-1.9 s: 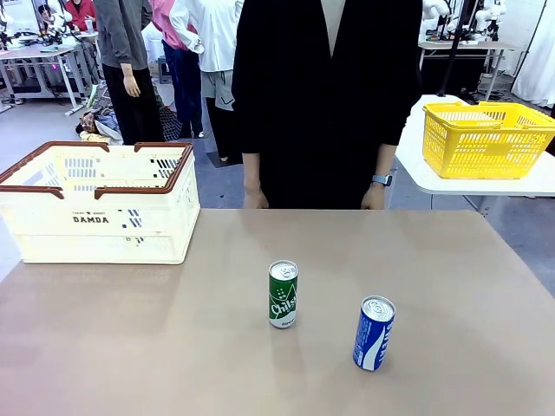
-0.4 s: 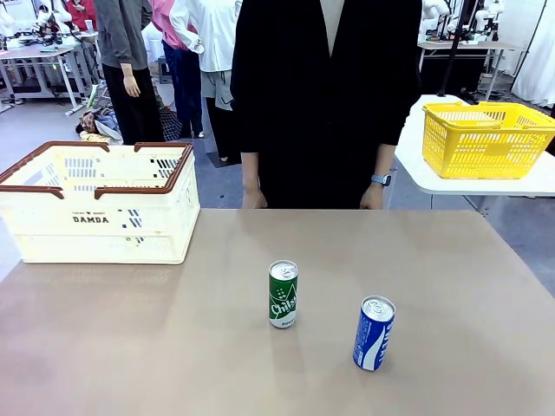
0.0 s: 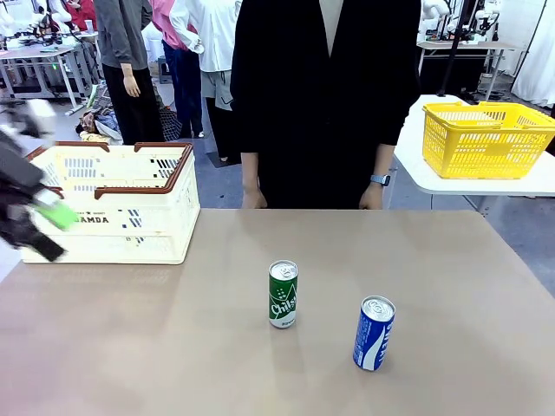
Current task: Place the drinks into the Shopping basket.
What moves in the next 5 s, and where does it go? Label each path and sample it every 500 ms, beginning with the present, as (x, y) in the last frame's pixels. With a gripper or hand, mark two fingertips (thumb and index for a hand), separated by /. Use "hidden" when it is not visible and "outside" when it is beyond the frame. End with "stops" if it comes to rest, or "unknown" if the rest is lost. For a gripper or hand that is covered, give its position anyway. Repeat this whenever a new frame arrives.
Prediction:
green and white soda can: hidden hidden hidden (311, 189) (411, 237) (434, 276) stops
hand on the left: (266, 211)/(259, 223) (266, 211)/(259, 223) (267, 205)/(261, 218) (310, 177)/(319, 199) (408, 217)/(428, 247) (428, 255)/(447, 289) (338, 211)/(340, 228) (252, 208)/(247, 220) (238, 210)/(233, 222) (241, 211)/(235, 223) outside
hand on the right: (360, 208)/(365, 220) (359, 208)/(364, 220) (359, 208)/(364, 220) (360, 207)/(365, 219) (366, 196)/(370, 209) (369, 191)/(374, 203) (361, 201)/(366, 212) (346, 206)/(352, 217) (340, 206)/(346, 216) (344, 208)/(349, 220) (351, 211)/(356, 223)
robot's left gripper: (49, 215)/(46, 249) (253, 268)/(213, 263) (286, 258)/(243, 251) (299, 265)/(250, 253) (294, 295)/(245, 282) (298, 236)/(252, 240) (136, 193)/(103, 222) (255, 293)/(205, 291) (310, 269)/(262, 259) (309, 274)/(263, 263) (311, 297)/(267, 288)

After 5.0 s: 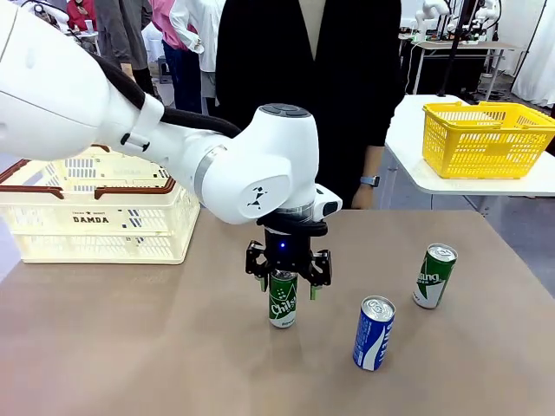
green and white soda can: (283, 294) (283, 294) (278, 285) (256, 242) (235, 231) (212, 204) (130, 136) (90, 122) (94, 131) (90, 145) (83, 171)
hand on the left: outside outside outside outside (319, 76)/(314, 94) (282, 31)/(275, 38) (258, 0)/(250, 0) outside (278, 207)/(272, 218) stops
hand on the right: (351, 211)/(356, 223) (372, 214)/(376, 226) (381, 219)/(385, 231) (370, 217)/(375, 229) (364, 216)/(369, 228) stops
robot's left gripper: (311, 297)/(267, 288) (303, 302)/(269, 295) (298, 301)/(270, 295) (294, 255)/(263, 250) (240, 240)/(204, 233) (249, 230)/(214, 225) (152, 126)/(121, 133) (101, 117)/(74, 125) (105, 119)/(78, 128) (104, 136)/(79, 144) (98, 171)/(74, 179)

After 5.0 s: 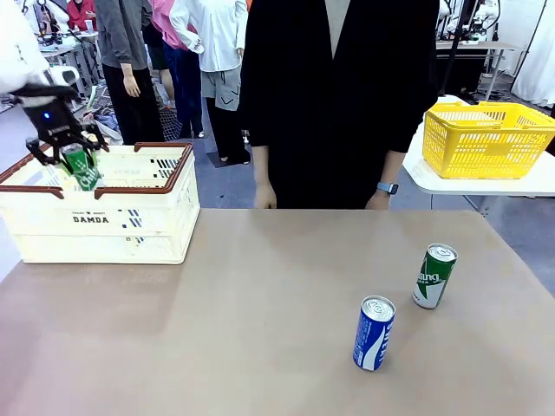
green and white soda can: (83, 171) (91, 186) (98, 201) (102, 211) stops
robot's left gripper: (98, 171)/(74, 179) (104, 199)/(81, 205) (109, 191)/(78, 199) (107, 167)/(70, 179) (56, 70)/(37, 109) outside outside outside outside outside outside

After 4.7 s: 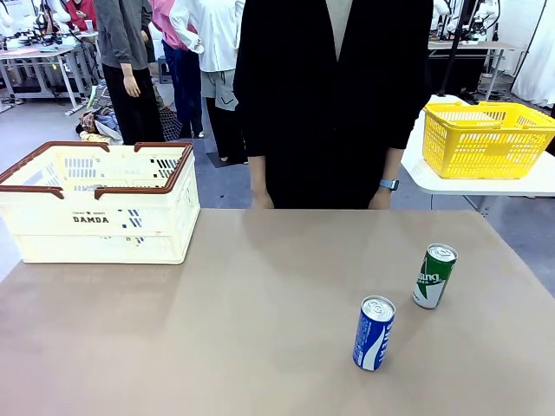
robot's left gripper: outside (17, 165)/(12, 212) (231, 243)/(189, 253) (222, 238)/(182, 246) (394, 260)/(320, 260) (420, 303)/(354, 299) (420, 307)/(361, 305) (401, 315)/(346, 313) (404, 336)/(350, 332) (397, 339)/(356, 335) (393, 338)/(360, 335)

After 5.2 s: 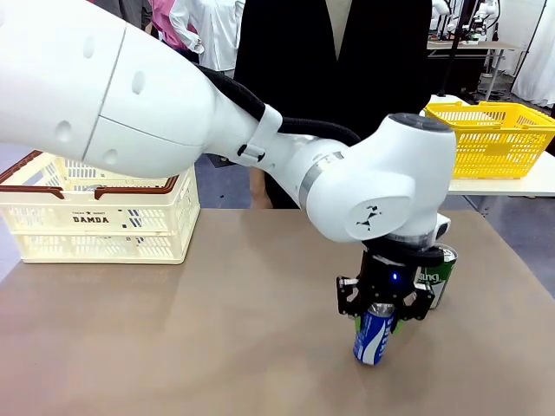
blue drink can: (375, 328) (239, 202) (129, 103) (126, 108) (123, 114) (129, 136) (141, 168) (150, 196) (149, 207) (149, 214) (149, 214)
robot's left gripper: (393, 335)/(361, 332) (320, 187)/(286, 182) (122, 112)/(85, 113) (103, 138)/(65, 142) (121, 122)/(88, 125) (146, 136)/(122, 139) (160, 174)/(138, 177) (162, 193)/(140, 196) (163, 195)/(136, 197) (158, 173)/(120, 177) (118, 90)/(80, 110)

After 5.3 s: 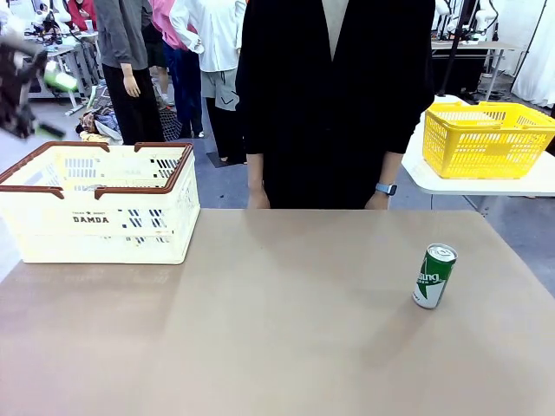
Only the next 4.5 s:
hand on the left: (270, 211)/(264, 224) (270, 211)/(264, 223) (270, 211)/(264, 223) (270, 211)/(264, 223) (271, 211)/(265, 223) (274, 212)/(268, 224) (282, 214)/(276, 226) (290, 217)/(284, 229) (296, 216)/(290, 228) (294, 212)/(288, 224)
hand on the right: (364, 213)/(369, 225) (364, 213)/(369, 225) (364, 213)/(370, 225) (366, 213)/(371, 225) (367, 215)/(372, 227) (371, 217)/(376, 229) (380, 217)/(384, 230) (392, 219)/(395, 231) stops
robot's left gripper: (80, 80)/(65, 121) (77, 168)/(81, 210) (73, 164)/(77, 207) stops
robot's right gripper: outside outside outside outside outside (553, 216)/(513, 179) (532, 266)/(484, 260) (500, 257)/(454, 255) (466, 254)/(422, 252) (459, 271)/(416, 270)

